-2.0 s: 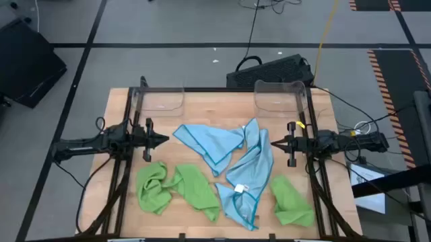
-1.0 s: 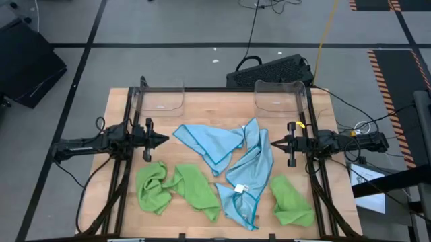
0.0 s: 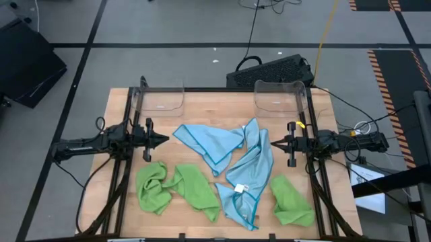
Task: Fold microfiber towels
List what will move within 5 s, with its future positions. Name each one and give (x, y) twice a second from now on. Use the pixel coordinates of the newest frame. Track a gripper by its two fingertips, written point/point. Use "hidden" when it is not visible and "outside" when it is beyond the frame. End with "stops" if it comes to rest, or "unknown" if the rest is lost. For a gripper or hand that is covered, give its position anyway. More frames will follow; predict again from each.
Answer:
robot's left gripper: (170, 139)/(170, 139) (170, 139)/(170, 139) (170, 139)/(170, 139) (170, 138)/(170, 139) (170, 138)/(170, 139) (170, 138)/(169, 139) (161, 131)/(161, 132) (161, 124)/(161, 125) (154, 119)/(154, 120) (155, 123)/(155, 124) (158, 123)/(158, 124)
robot's right gripper: (269, 145)/(269, 145) (269, 145)/(269, 145) (269, 145)/(269, 145) (269, 145)/(269, 145) (269, 145)/(269, 145) (269, 145)/(269, 145) (270, 144)/(270, 144) (271, 143)/(271, 143) (271, 143)/(271, 143) (272, 140)/(272, 140) (279, 126)/(279, 126)

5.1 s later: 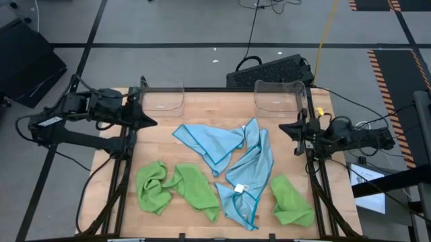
robot's left gripper: (158, 123)/(158, 124) (166, 126)/(166, 127) (192, 141)/(192, 145) (213, 158)/(211, 166) (216, 159)/(215, 164) (216, 162)/(214, 167) (215, 164)/(215, 164) (213, 154)/(213, 154) (210, 140)/(210, 140) (205, 133)/(205, 133) (202, 129)/(202, 129)
robot's right gripper: (280, 125)/(280, 125) (276, 120)/(276, 120) (264, 130)/(264, 130) (262, 135)/(262, 135) (260, 136)/(260, 136) (259, 135)/(259, 135) (259, 135)/(259, 135) (251, 139)/(251, 139) (237, 149)/(238, 146) (235, 146)/(239, 136) (239, 149)/(244, 144)

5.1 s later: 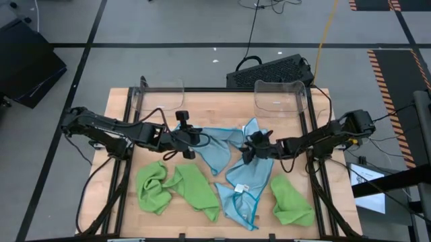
light blue microfiber towel: (211, 144) (211, 144) (211, 144) (214, 146) (218, 149) (221, 152) (224, 152) (221, 157) (212, 185) (222, 165) (220, 142)
robot's left gripper: (202, 129)/(202, 129) (202, 129)/(202, 129) (202, 129)/(202, 129) (201, 135)/(201, 135) (199, 149)/(199, 149) (193, 151)/(193, 151) (176, 136)/(176, 136) (178, 186)/(178, 186) (174, 165)/(174, 165) (169, 164)/(169, 164) (161, 95)/(161, 95)
robot's right gripper: (239, 148)/(244, 144) (239, 149)/(244, 146) (234, 150)/(239, 147) (238, 147)/(238, 147) (241, 144)/(241, 144) (252, 145)/(252, 145) (267, 128)/(267, 128) (265, 163)/(265, 163) (270, 154)/(270, 154) (275, 154)/(275, 153) (274, 98)/(274, 98)

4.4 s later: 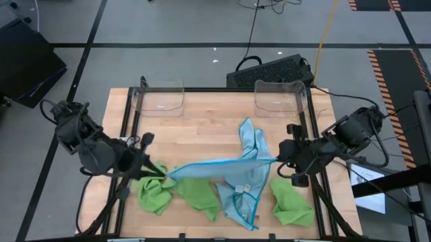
light blue microfiber towel: (222, 170) (220, 147) (219, 124) (217, 127) (216, 136) (215, 146) (215, 148) (215, 153) stops
robot's left gripper: (167, 173)/(167, 173) (164, 104)/(164, 104) (172, 111)/(172, 111) (180, 143)/(180, 143) (167, 129)/(167, 129) (170, 121)/(170, 121) (173, 117)/(173, 117) (176, 135)/(176, 135) (176, 145)/(176, 145) (176, 148)/(176, 148) (177, 149)/(178, 154)
robot's right gripper: (277, 159)/(277, 158) (271, 108)/(271, 108) (273, 113)/(273, 113) (270, 150)/(270, 150) (266, 143)/(266, 143) (264, 122)/(264, 122) (262, 123)/(262, 122) (258, 143)/(258, 143) (257, 155)/(257, 155) (256, 164)/(256, 164) (254, 168)/(255, 163)

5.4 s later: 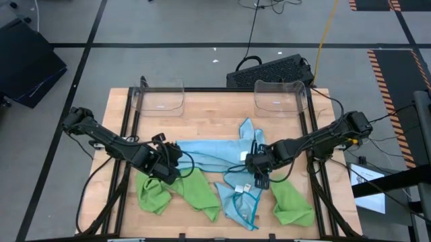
robot's left gripper: (176, 148)/(179, 155) (184, 150)/(187, 157) (186, 147)/(190, 154) (186, 144)/(190, 151) (200, 149)/(203, 157) (231, 155)/(235, 168) (238, 150)/(242, 165) (239, 154)/(240, 155) (239, 158)/(239, 158) (237, 155)/(237, 155) (238, 154)/(238, 155)
robot's right gripper: (256, 176)/(257, 167) (260, 175)/(260, 165) (254, 172)/(253, 163) (252, 173)/(252, 169) (249, 169)/(249, 168) (245, 156)/(245, 156) (244, 152)/(244, 152) (242, 153)/(242, 153) (250, 162)/(250, 153) (250, 164)/(251, 154) (243, 161)/(245, 155)

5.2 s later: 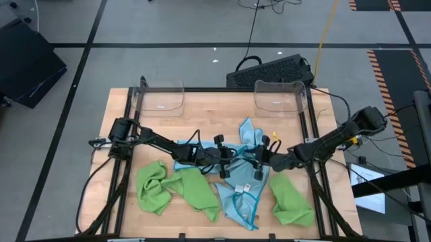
robot's left gripper: (238, 154)/(238, 155) (238, 154)/(238, 155) (237, 155)/(238, 158) (235, 155)/(236, 159) (236, 156)/(237, 162) (239, 157)/(240, 163) (239, 159)/(239, 162) (239, 158)/(239, 163) (239, 162)/(239, 162) (239, 164)/(239, 165) (239, 167)/(239, 168)

